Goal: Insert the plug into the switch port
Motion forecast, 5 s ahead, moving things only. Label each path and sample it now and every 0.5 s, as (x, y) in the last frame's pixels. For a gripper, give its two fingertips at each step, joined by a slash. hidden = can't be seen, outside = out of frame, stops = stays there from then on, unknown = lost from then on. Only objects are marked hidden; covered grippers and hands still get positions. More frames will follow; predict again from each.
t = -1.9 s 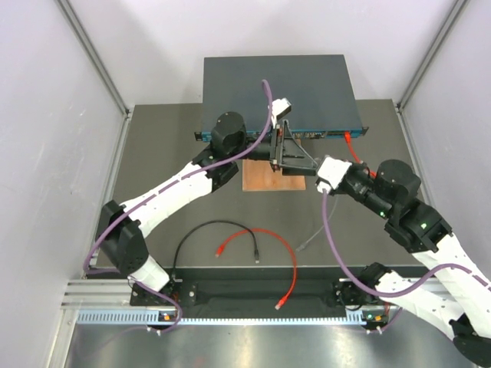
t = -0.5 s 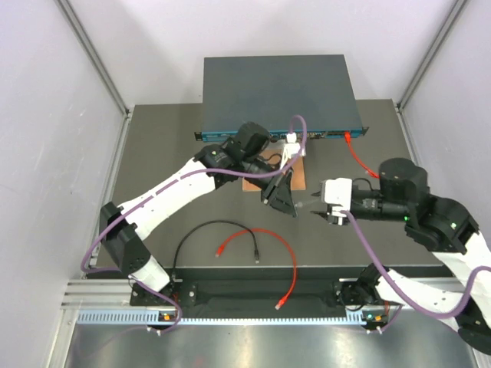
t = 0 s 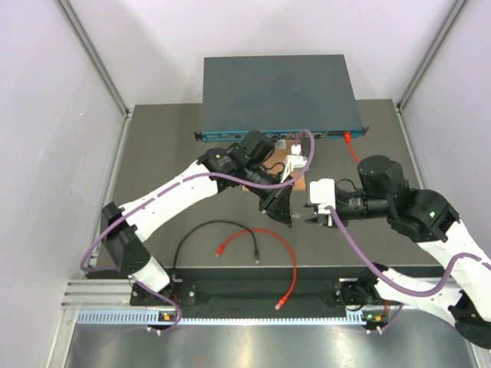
grey network cable: (321, 215) (321, 216) (335, 211) (342, 209) (341, 214) (339, 223) (336, 230) (336, 226) (344, 220) (346, 213) (346, 214)
robot's left gripper: (293, 225)/(293, 226) (294, 225)/(294, 226) (288, 196)/(293, 203) (304, 174)/(308, 174) (316, 178)/(316, 178) (312, 190)/(312, 190) (310, 195)/(310, 195) (307, 162)/(310, 166) (290, 140)/(295, 144) (305, 150)/(311, 153) (325, 173)/(331, 176)
robot's right gripper: (305, 219)/(305, 207) (305, 216)/(305, 212) (315, 203)/(315, 203) (322, 190)/(322, 190) (322, 186)/(322, 186) (312, 206)/(315, 200) (311, 210)/(311, 209) (317, 203)/(317, 203) (340, 179)/(340, 179) (342, 168)/(342, 168) (342, 172)/(342, 172)

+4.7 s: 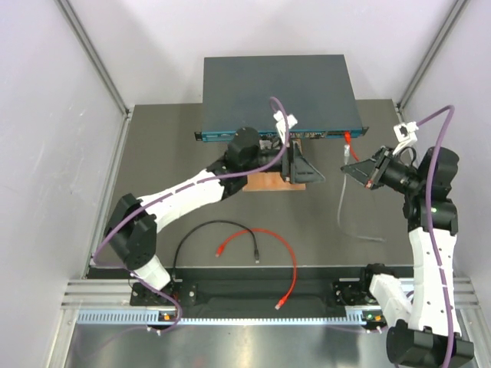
grey network cable: (344, 210) (348, 218) (352, 225) (353, 225) (353, 225) (354, 225) (356, 225) (358, 223) (361, 216) (361, 205) (358, 203)
robot's left gripper: (319, 174)/(324, 177) (327, 167)/(334, 169) (336, 172)/(342, 173) (343, 173)/(343, 173) (338, 166)/(338, 165) (336, 167)/(337, 167) (336, 166)/(337, 166) (337, 165)/(338, 164) (330, 164)/(343, 155) (295, 142)/(314, 138) (280, 133)/(301, 133)
robot's right gripper: (343, 166)/(343, 166) (342, 181)/(342, 181) (340, 192)/(340, 192) (340, 194)/(341, 194) (353, 188)/(362, 184) (338, 186)/(344, 182) (343, 181)/(349, 178) (342, 183)/(346, 181) (347, 179)/(347, 179) (351, 162)/(351, 162) (347, 154)/(347, 154)

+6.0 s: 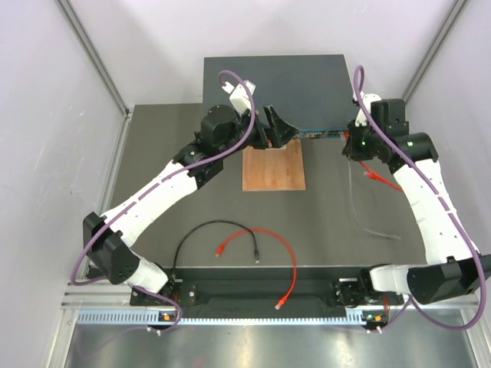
robot's left gripper: (276, 131)/(297, 130) (275, 133)/(295, 131) (274, 134)/(294, 131) (272, 134)/(292, 131) (269, 134)/(288, 129) (267, 134)/(284, 128) stops
robot's right gripper: (345, 152)/(345, 152) (345, 151)/(345, 151) (345, 148)/(345, 148) (344, 147)/(344, 147) (345, 145)/(345, 145) (345, 146)/(345, 146) (345, 143)/(345, 143) (344, 145)/(344, 145) (345, 143)/(345, 143) (340, 142)/(346, 141) (341, 142)/(346, 142)

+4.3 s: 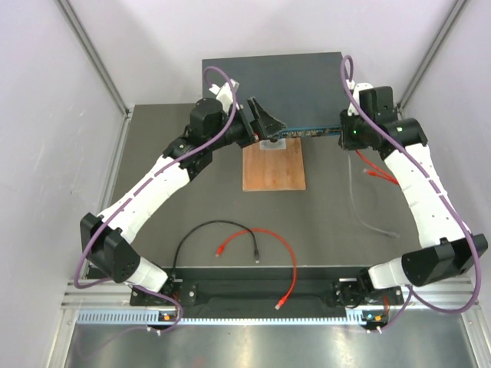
robot's left gripper: (265, 134)/(283, 126) (265, 134)/(283, 126) (265, 134)/(283, 125) (264, 134)/(282, 125) (264, 134)/(282, 125) (264, 134)/(282, 125) (264, 134)/(282, 125) (264, 134)/(283, 125) (265, 134)/(283, 125) (261, 135)/(280, 128) (246, 147)/(262, 165)
robot's right gripper: (342, 142)/(346, 141) (340, 142)/(346, 142) (345, 138)/(351, 138) (345, 145)/(355, 144) (346, 143)/(353, 142) (341, 152)/(349, 151) (344, 155)/(344, 155) (345, 153)/(345, 153) (346, 152)/(346, 152) (340, 138)/(356, 136) (341, 151)/(373, 142)

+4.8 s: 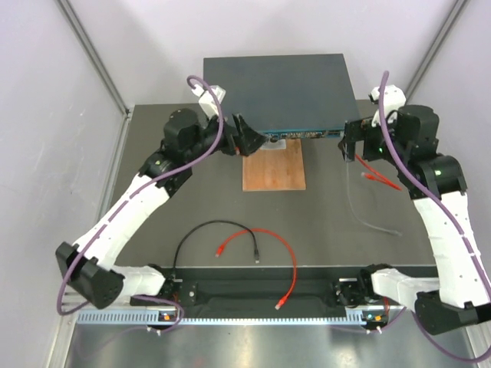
red network cable: (275, 249) (275, 249) (275, 249) (275, 249) (267, 243) (258, 237) (272, 229) (307, 220) (331, 213) (337, 206) (335, 201)
black network cable: (210, 236) (210, 236) (210, 236) (210, 236) (210, 239) (210, 241) (211, 247) (212, 251) stops
robot's left gripper: (248, 135)/(268, 138) (257, 220)/(250, 249) (277, 269)/(258, 282) (303, 288)/(281, 293) (288, 294)/(285, 294) (291, 246)/(291, 247) (282, 178)/(282, 179) (279, 153)/(280, 154) (302, 159)/(302, 159) (305, 155)/(306, 155) (278, 139)/(292, 143)
robot's right gripper: (341, 144)/(373, 136) (340, 171)/(368, 159) (343, 179)/(370, 176) (344, 176)/(368, 177) (344, 177)/(369, 177) (347, 170)/(373, 169) (347, 160)/(372, 154) (321, 175)/(334, 165) (305, 172)/(317, 161) (302, 170)/(304, 169) (301, 179)/(301, 179)

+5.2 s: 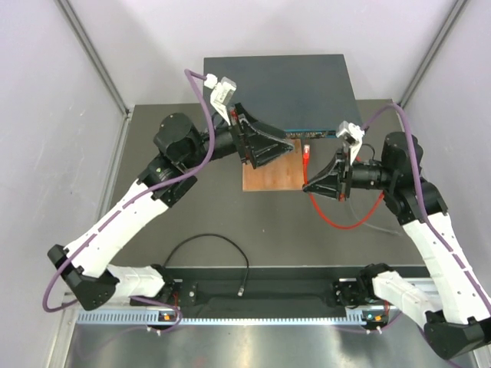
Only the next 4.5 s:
red network cable: (336, 204) (342, 208) (340, 202) (337, 198) (337, 197) (338, 196) (341, 193) (347, 194) (350, 192) (354, 189)
robot's left gripper: (286, 132)/(294, 144) (313, 152)/(317, 158) (321, 159)/(321, 159) (317, 147)/(317, 147) (315, 149)/(316, 149) (316, 149)/(316, 149) (310, 150)/(323, 141) (281, 119)/(302, 117) (271, 124)/(294, 123) (271, 126)/(293, 124)
robot's right gripper: (303, 186)/(303, 186) (307, 196)/(307, 196) (310, 197)/(312, 189) (319, 176)/(325, 167) (317, 172)/(324, 165) (315, 171)/(318, 168) (317, 172)/(317, 172) (340, 174)/(340, 174) (344, 152)/(344, 152) (340, 156)/(340, 156)

